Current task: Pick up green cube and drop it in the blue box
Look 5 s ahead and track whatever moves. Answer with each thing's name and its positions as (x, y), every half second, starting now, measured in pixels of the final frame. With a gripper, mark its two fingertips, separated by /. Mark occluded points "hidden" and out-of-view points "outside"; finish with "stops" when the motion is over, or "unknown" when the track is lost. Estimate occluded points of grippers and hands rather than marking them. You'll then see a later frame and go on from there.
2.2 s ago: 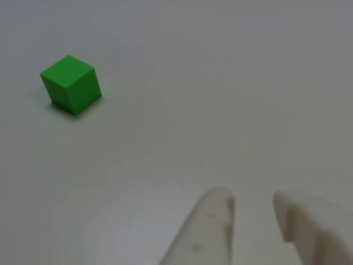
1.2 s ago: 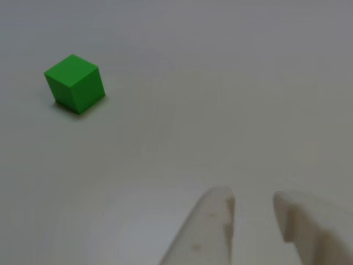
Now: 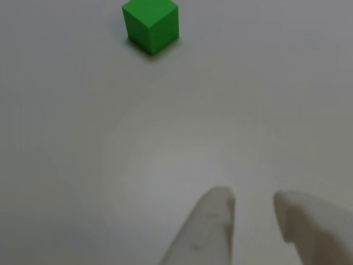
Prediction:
green cube: (151, 22) (170, 81) (201, 123) (220, 166) (198, 208) (195, 212) (175, 187) (171, 163) (200, 148) (226, 143) (228, 140)
white robot gripper: (224, 190)/(279, 194) (224, 190)/(279, 194) (224, 190)/(279, 194) (224, 190)/(279, 194) (224, 190)/(279, 194) (224, 190)/(278, 194) (224, 190)/(278, 194) (224, 190)/(277, 194) (224, 190)/(277, 194) (224, 190)/(281, 193) (224, 190)/(289, 192)

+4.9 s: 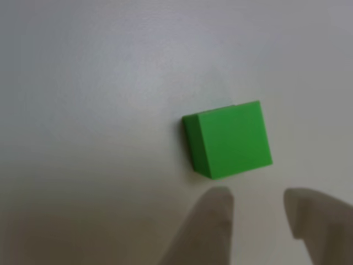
green cube: (228, 140) (230, 141) (235, 144) (237, 143) (239, 142) (239, 149) (251, 166) (275, 179) (301, 187) (307, 189) (307, 189)
white robot gripper: (224, 190)/(289, 192) (224, 190)/(290, 192) (224, 190)/(331, 188) (224, 190)/(342, 191) (224, 190)/(352, 193) stops

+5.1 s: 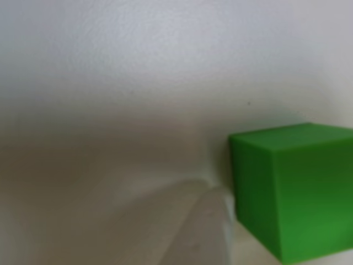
green cube: (307, 189) (301, 198) stops
white robot gripper: (224, 190)/(352, 193) (224, 190)/(350, 189) (222, 190)/(334, 189) stops

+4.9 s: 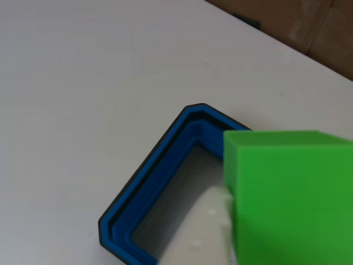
green cube: (298, 198) (298, 198) (298, 198) (298, 198) (298, 198) (279, 202) (248, 208) (217, 215) (213, 181) (212, 144) (216, 102)
white robot gripper: (222, 190)/(334, 189) (222, 190)/(334, 189) (222, 190)/(334, 189) (222, 190)/(334, 189) (222, 190)/(334, 189) (223, 190)/(337, 189) (223, 190)/(341, 188) (224, 190)/(346, 188) stops

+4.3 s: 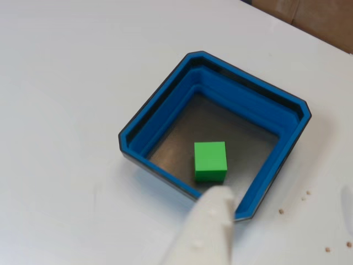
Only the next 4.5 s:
green cube: (210, 161) (214, 119) (218, 77) (223, 66) (250, 88) (352, 41) hidden hidden hidden hidden
white robot gripper: (224, 190)/(346, 188) (224, 190)/(346, 188) (224, 190)/(346, 188) (224, 190)/(346, 188) (224, 190)/(346, 188) (224, 190)/(345, 188) (224, 190)/(340, 189) (224, 190)/(335, 189) (224, 190)/(287, 194) (224, 190)/(279, 194)

